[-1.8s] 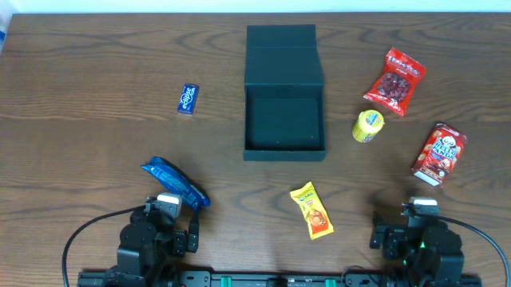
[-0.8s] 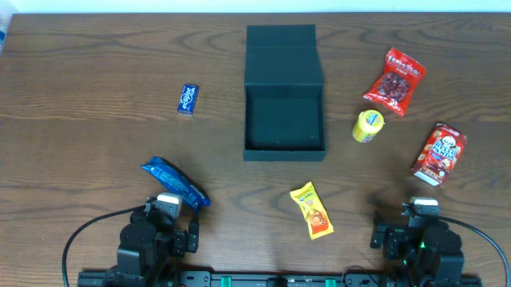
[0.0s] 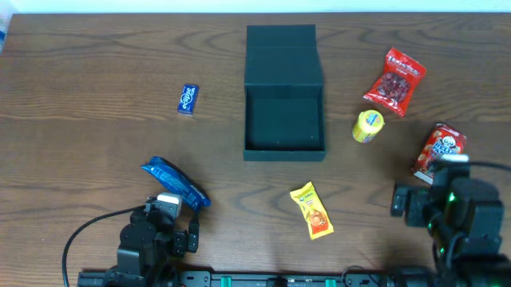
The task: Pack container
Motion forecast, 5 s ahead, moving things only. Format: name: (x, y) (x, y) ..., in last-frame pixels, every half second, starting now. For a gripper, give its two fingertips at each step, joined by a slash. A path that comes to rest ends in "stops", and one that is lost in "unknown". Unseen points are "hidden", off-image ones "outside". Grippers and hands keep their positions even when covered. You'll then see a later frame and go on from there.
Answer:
red Hacks candy bag: (395, 81) (395, 81) (395, 81) (395, 81) (395, 81) (395, 81) (395, 81) (394, 81) (392, 80) (393, 80) (412, 55)
right gripper: (396, 187)/(452, 191) (395, 162)/(457, 169) (395, 145)/(451, 164) (399, 92)/(446, 116) (390, 81)/(432, 99) (386, 72)/(427, 87) (381, 76)/(419, 90) (381, 78)/(410, 88) (383, 79)/(402, 85) (385, 79)/(401, 84) (402, 57)/(422, 63)

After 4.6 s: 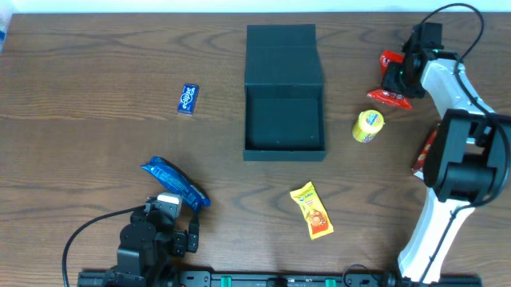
red Hacks candy bag: (394, 80) (417, 49) (374, 72) (331, 95) (304, 110) (300, 112) (296, 117) (303, 121) stops
right gripper: (385, 79)/(402, 84) (406, 52)/(427, 57) (363, 75)/(384, 78) (320, 97)/(341, 98) (293, 112)/(313, 112) (289, 115)/(308, 113) (287, 118)/(306, 117) (276, 115)/(321, 113) (297, 100)/(352, 104) (393, 132)/(445, 155) (426, 137)/(471, 165)

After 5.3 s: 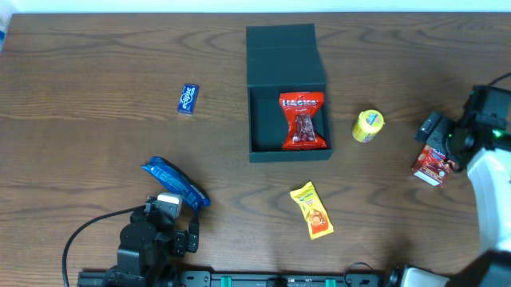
red Hello Panda box: (440, 155) (440, 155) (440, 155) (439, 155) (438, 155) (437, 154) (437, 151) (426, 143) (350, 124) (282, 115) (266, 116)
right gripper: (422, 129)/(461, 155) (416, 138)/(456, 160) (418, 145)/(455, 165) (417, 144)/(454, 164) (420, 147)/(452, 163) (422, 148)/(449, 161) (423, 146)/(450, 159) (411, 142)/(440, 154) (336, 129)/(368, 134) (269, 118)/(297, 119) (253, 117)/(279, 117)

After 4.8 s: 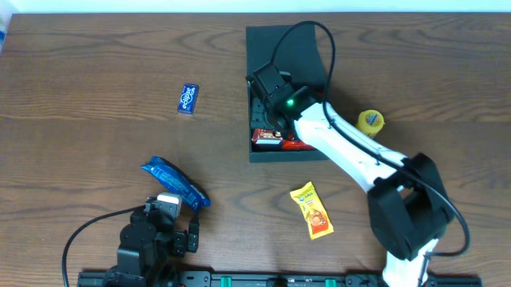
red Hello Panda box: (267, 112) (265, 121) stops
right gripper: (253, 116)/(280, 116) (253, 120)/(278, 120) (256, 112)/(282, 112) (252, 127)/(282, 125) (273, 151)/(306, 150) (315, 166)/(356, 168) (341, 158)/(396, 167) (351, 150)/(409, 160) (351, 142)/(403, 150) (351, 134)/(396, 140) (350, 130)/(392, 134)

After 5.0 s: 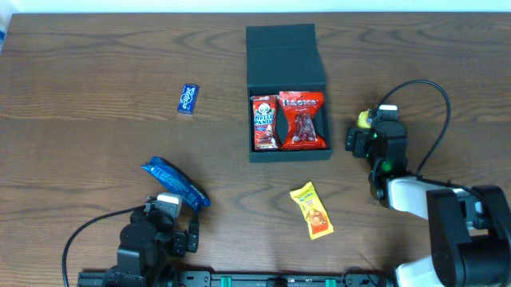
small yellow candy bottle: (368, 126) (372, 124) (373, 124) (372, 129) (360, 132) (336, 136) (316, 137) (316, 130) (320, 135) (319, 132) (317, 128)
right gripper: (350, 130)/(392, 134) (359, 127)/(384, 132) (359, 127)/(385, 132) (357, 136)/(386, 138) (346, 136)/(376, 137) (323, 131)/(351, 133) (305, 126)/(331, 128) (305, 122)/(330, 122) (308, 126)/(333, 126) (307, 123)/(332, 123) (305, 121)/(330, 120)

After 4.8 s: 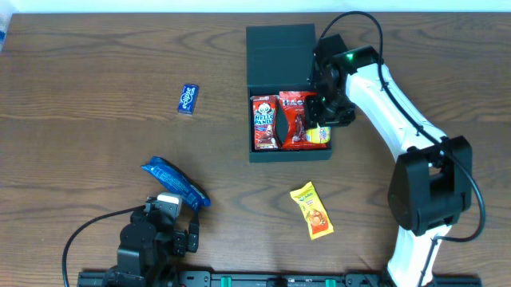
red Hacks candy bag: (303, 120) (303, 120) (307, 120) (310, 120) (310, 120) (310, 120) (314, 120) (315, 120) (315, 120) (310, 121) (303, 123)
red Hello Panda box: (265, 123) (266, 123) (270, 124) (275, 125) (275, 125) (275, 125) (279, 126) (279, 127) (279, 127) (275, 126) (267, 125)
right gripper: (306, 120)/(331, 119) (303, 123)/(329, 121) (298, 125)/(333, 122) (297, 118)/(343, 114) (317, 118)/(365, 114) (335, 131)/(380, 129) (341, 135)/(385, 136) (359, 130)/(384, 132) (363, 134)/(375, 135) (348, 143)/(359, 142) (335, 147)/(347, 146)

